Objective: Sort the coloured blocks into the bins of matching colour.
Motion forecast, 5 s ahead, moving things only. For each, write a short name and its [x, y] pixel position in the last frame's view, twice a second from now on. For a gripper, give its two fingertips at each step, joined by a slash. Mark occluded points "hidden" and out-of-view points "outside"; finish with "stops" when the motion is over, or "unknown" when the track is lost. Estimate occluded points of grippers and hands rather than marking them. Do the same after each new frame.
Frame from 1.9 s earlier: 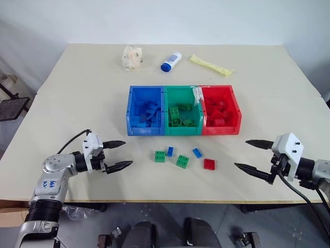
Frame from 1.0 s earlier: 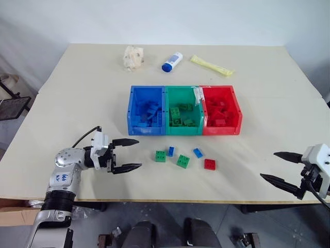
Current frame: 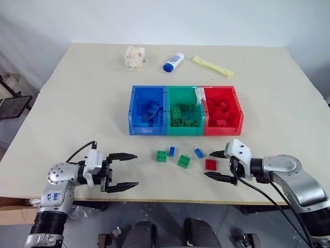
red square block: [211, 165] [212, 159] [215, 135] [217, 111] [217, 101] [216, 101] [217, 101] [215, 100] hidden [210, 100] [213, 100]
small blue block: [199, 153] [199, 153] [199, 153] [199, 153] [199, 153] [198, 153] [198, 153] [193, 141] [163, 118] [147, 111] [149, 112]
left gripper: [138, 157]/[139, 183] [140, 151]/[142, 177] [142, 149]/[143, 175] stops
right gripper: [209, 154]/[204, 173] [209, 153]/[206, 162] [226, 148]/[220, 162] [242, 143]/[234, 162] [242, 142]/[233, 164] [218, 142]/[211, 161] [203, 147]/[200, 158] [191, 138]/[190, 145] [163, 103]/[159, 114] [168, 106]/[162, 122] [212, 136]/[207, 153]

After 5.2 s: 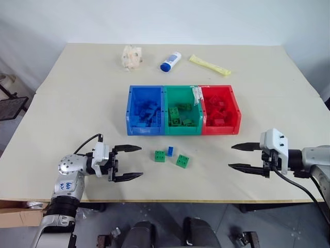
green square block: [183, 161] [183, 161] [183, 161] [183, 149] [189, 101] [183, 106] [181, 106] [183, 105] [186, 105] stops
green square block: [160, 157] [160, 157] [160, 157] [160, 157] [161, 157] [161, 157] [160, 157] [161, 156] [163, 156] [170, 143] [191, 102]
left gripper: [142, 148]/[143, 173] [142, 148]/[144, 173] [143, 149]/[145, 174] [144, 148]/[146, 174] [144, 147]/[147, 172] [145, 146]/[147, 172] [118, 153]/[126, 176] [137, 150]/[145, 174] [161, 148]/[165, 164] [167, 139]/[170, 150] [181, 98]/[188, 112]
right gripper: [231, 147]/[228, 165] [210, 145]/[207, 163] [185, 150]/[181, 168] [183, 143]/[179, 154] [195, 98]/[186, 112] [201, 116]/[195, 141] [222, 143]/[223, 166] [214, 140]/[217, 166] [215, 141]/[214, 166] [221, 138]/[218, 164] [228, 132]/[220, 158]

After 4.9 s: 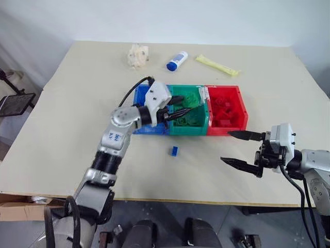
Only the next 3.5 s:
green square block: [191, 100] [188, 109] [190, 109] stops
small blue block: [175, 151] [172, 151] [174, 151] [174, 151] [175, 151] [175, 154] [165, 119] [153, 107]
left gripper: [185, 97]/[191, 109] [169, 103]/[177, 126] [119, 137]/[123, 162] [140, 147]/[144, 172] [175, 145]/[181, 166] [179, 151]/[181, 157] [167, 114]/[172, 123] [148, 98]/[160, 114]
right gripper: [227, 132]/[220, 158] [228, 131]/[221, 156] [226, 131]/[222, 156] [223, 137]/[222, 162] [225, 138]/[222, 163] [228, 139]/[224, 164] [229, 138]/[224, 162] [229, 134]/[224, 159]

